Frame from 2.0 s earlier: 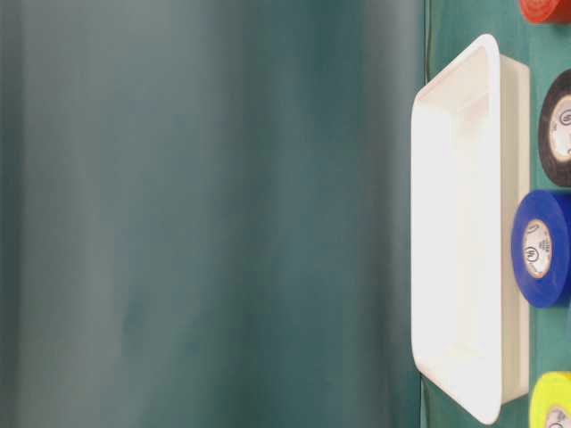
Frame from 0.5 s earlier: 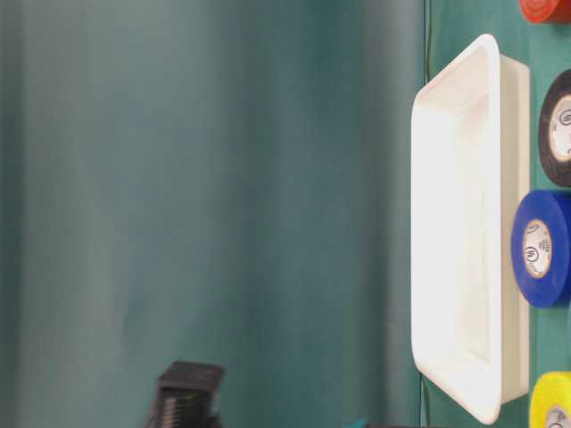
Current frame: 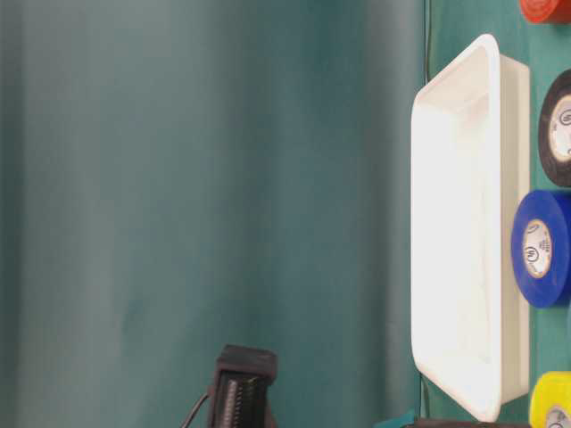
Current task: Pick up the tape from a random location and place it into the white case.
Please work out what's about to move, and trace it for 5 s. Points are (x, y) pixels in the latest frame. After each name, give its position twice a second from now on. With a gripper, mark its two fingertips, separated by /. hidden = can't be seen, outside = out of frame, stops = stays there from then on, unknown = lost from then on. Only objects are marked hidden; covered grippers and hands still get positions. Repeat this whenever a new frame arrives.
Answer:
yellow tape roll: (563, 425) (563, 425) (563, 425) (561, 426) (560, 426) (550, 426) (481, 426) (377, 424) (340, 426) (331, 426) (325, 423)

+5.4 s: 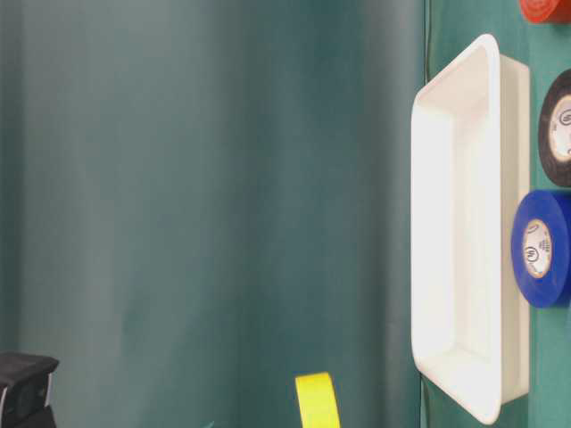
yellow tape roll: (319, 422) (307, 418) (294, 415) (271, 323) (272, 267) (272, 244) (273, 246) (363, 248) (415, 250) (457, 251) (468, 251)
black robot gripper: outside outside (309, 416)/(302, 415) (283, 318)/(278, 318) (285, 259)/(280, 260) (286, 235)/(280, 236) (286, 237)/(281, 238) (379, 238)/(372, 239) (435, 240)/(426, 240) (479, 240)/(469, 240) (486, 238)/(467, 240)

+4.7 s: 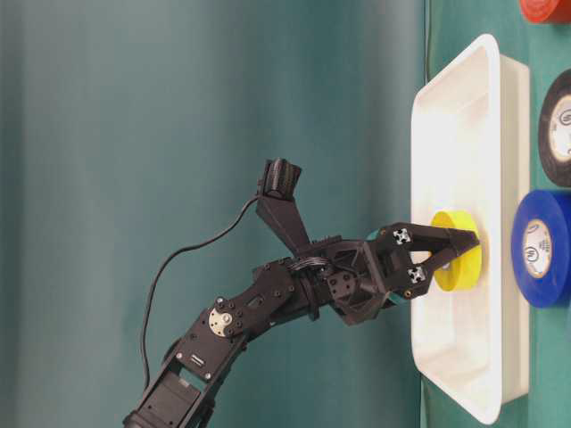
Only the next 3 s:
yellow tape roll: (456, 251) (472, 251) stops
black robot gripper: (479, 240)/(469, 240) (489, 236)/(464, 240) (469, 235)/(443, 241) (405, 246)/(387, 249) (359, 259)/(346, 260) (345, 260)/(333, 260) (331, 260)/(320, 260)

